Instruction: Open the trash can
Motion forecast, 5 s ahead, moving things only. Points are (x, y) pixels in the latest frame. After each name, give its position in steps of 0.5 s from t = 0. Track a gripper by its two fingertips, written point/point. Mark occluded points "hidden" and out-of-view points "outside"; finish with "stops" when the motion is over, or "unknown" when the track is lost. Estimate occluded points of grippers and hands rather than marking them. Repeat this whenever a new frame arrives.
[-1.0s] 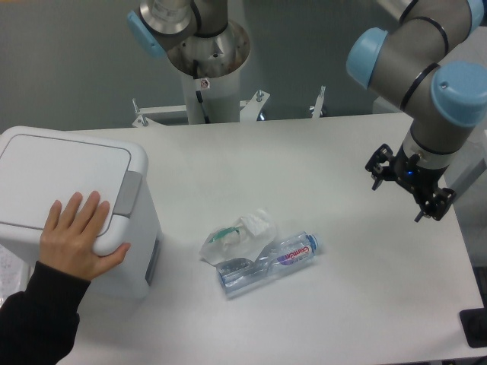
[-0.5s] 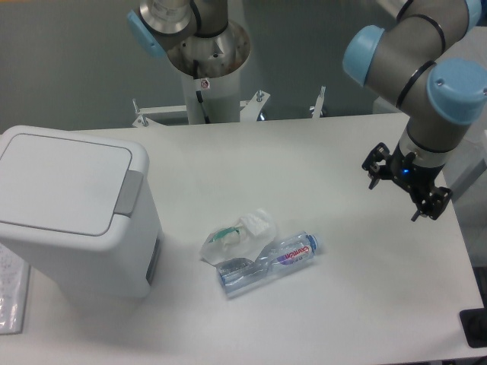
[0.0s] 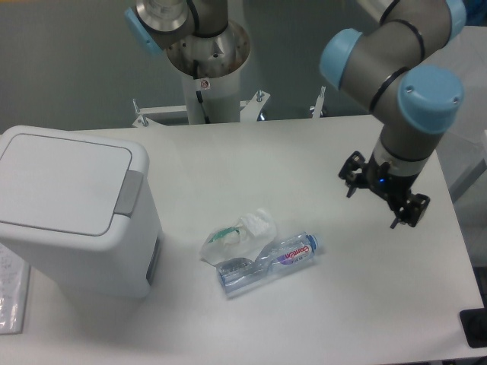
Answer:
white trash can lid: (62, 183) (62, 183) (62, 183) (62, 183) (62, 183) (62, 183) (62, 183) (62, 183) (62, 183) (48, 170) (16, 140)
gripper: (395, 224)/(354, 196) (351, 237)/(309, 211) (286, 259)/(238, 237) (224, 259)/(176, 226) (191, 221)/(144, 187) (177, 227)/(130, 193) (186, 235)/(140, 205) (187, 234)/(139, 204) (177, 231)/(130, 201) (177, 233)/(130, 203) (178, 235)/(131, 206)

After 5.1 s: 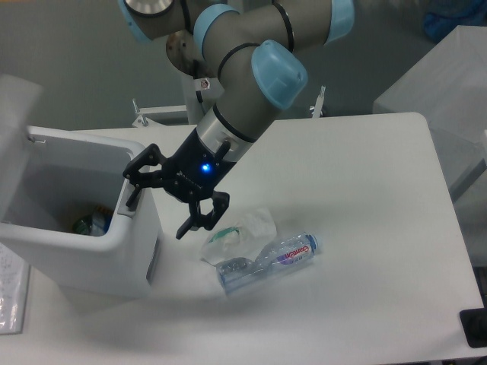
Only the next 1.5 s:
white trash can lid: (12, 137) (7, 152) stops
gripper: (178, 235)/(131, 206) (178, 234)/(131, 205) (230, 231)/(180, 205) (307, 223)/(257, 205)

